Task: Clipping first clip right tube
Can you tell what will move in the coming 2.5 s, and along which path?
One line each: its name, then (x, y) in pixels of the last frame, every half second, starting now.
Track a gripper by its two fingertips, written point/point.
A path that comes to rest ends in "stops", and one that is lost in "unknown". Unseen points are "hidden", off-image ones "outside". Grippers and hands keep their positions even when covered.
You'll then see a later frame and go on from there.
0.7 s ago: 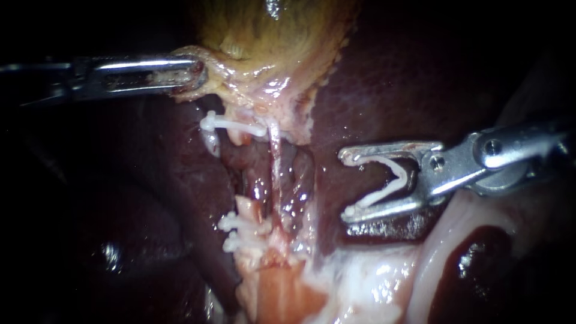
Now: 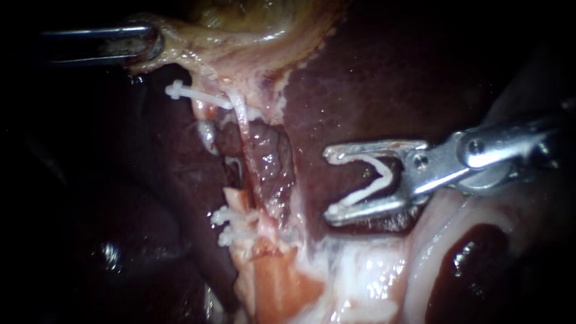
white surgical clip: (360, 183) (305, 202) (260, 237) (256, 253) (254, 249) (253, 241)
right gripper: (325, 154)/(326, 219) (271, 178)/(271, 237) (225, 216)/(227, 273) (218, 237)/(222, 285) (216, 255)/(218, 269) (214, 245)/(217, 259)

